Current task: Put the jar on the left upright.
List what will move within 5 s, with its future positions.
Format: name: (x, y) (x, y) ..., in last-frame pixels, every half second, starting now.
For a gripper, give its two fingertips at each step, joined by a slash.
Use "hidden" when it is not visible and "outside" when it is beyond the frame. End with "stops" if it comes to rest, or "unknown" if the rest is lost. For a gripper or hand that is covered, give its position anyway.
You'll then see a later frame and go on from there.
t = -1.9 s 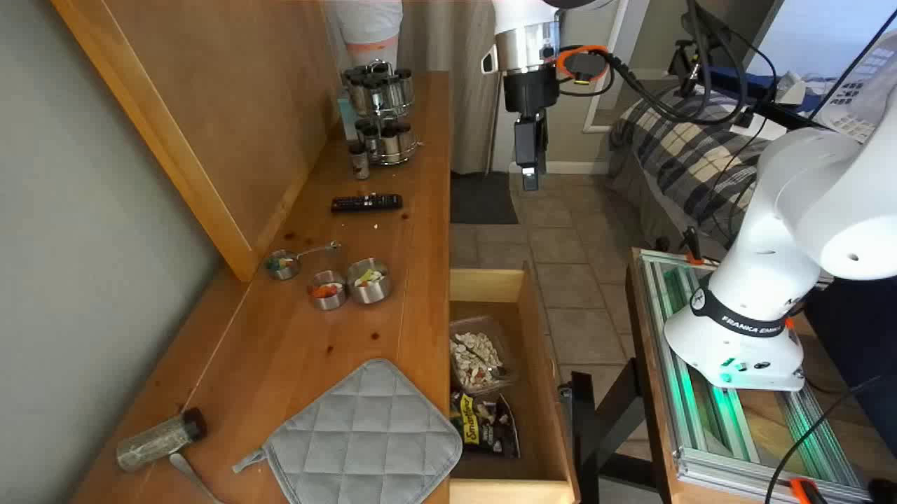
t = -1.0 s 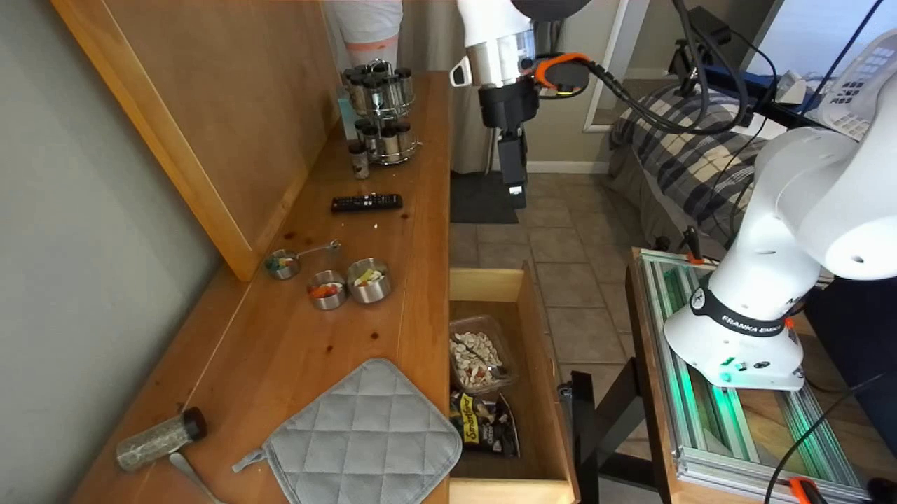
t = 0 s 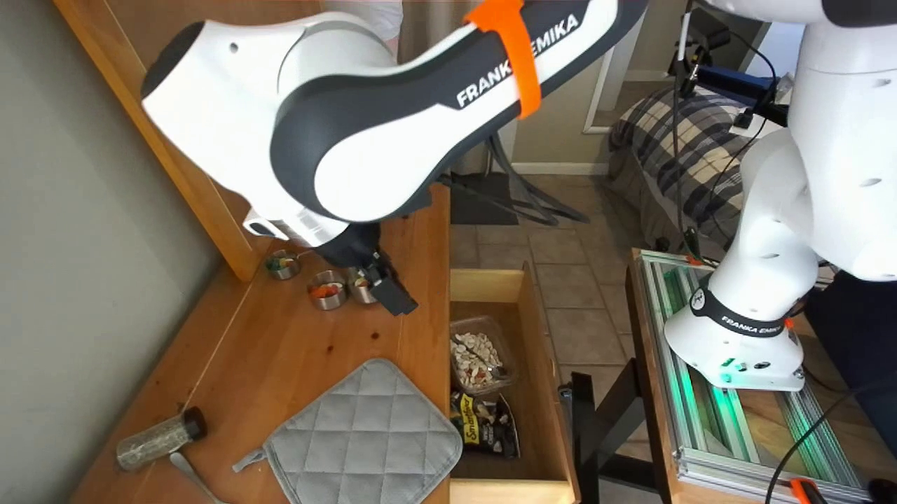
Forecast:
glass spice jar with black lid: (160, 440) (160, 440) (160, 440) (160, 440) (160, 440) (160, 440) (160, 440) (160, 437) (173, 425) (221, 387) (305, 293)
gripper: (386, 263)/(409, 304) (307, 300)/(335, 342) (304, 298)/(332, 341) (287, 311)/(313, 355) (254, 349)/(272, 395) (217, 377)/(227, 428) (184, 393)/(190, 447) (179, 409)/(183, 455) (182, 406)/(182, 434) (233, 367)/(235, 394) (313, 271)/(320, 294)

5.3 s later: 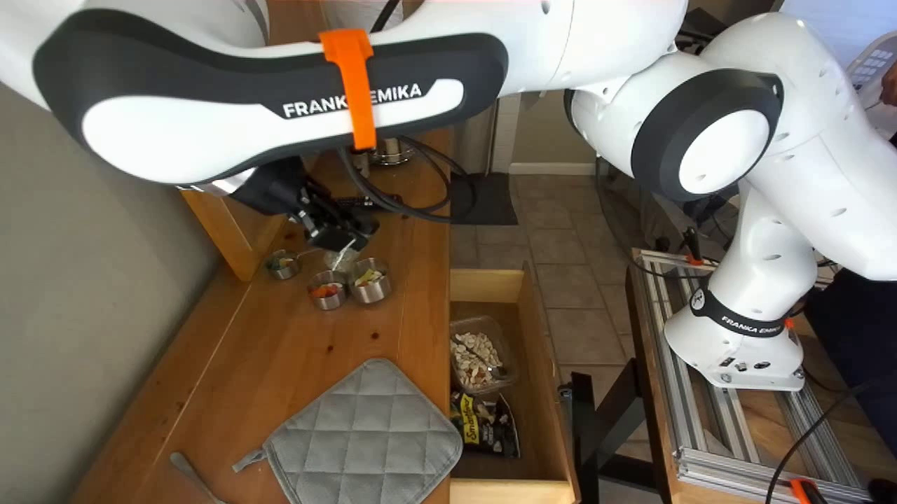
glass spice jar with black lid: (350, 242) (368, 224) (384, 209) hidden hidden hidden (384, 206) (387, 213) stops
gripper: (351, 222)/(361, 243) (384, 183)/(396, 198) (383, 185)/(395, 201) (382, 187)/(395, 202) (380, 171)/(396, 183) (366, 160)/(383, 170) (373, 186)/(389, 193) (380, 200)/(396, 206) (364, 202)/(395, 213) (359, 186)/(393, 203) (387, 132)/(417, 158)

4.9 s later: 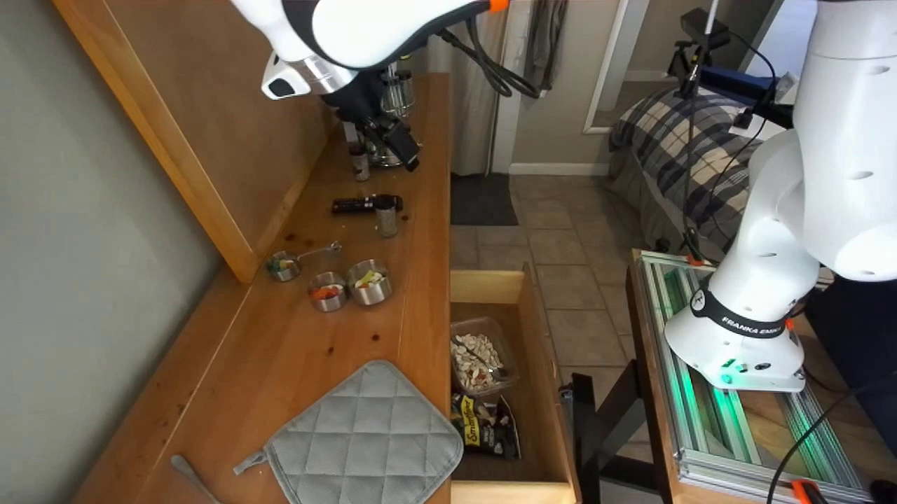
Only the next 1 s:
gripper: (382, 138)/(412, 163) (426, 86)/(462, 116) (454, 62)/(495, 98)

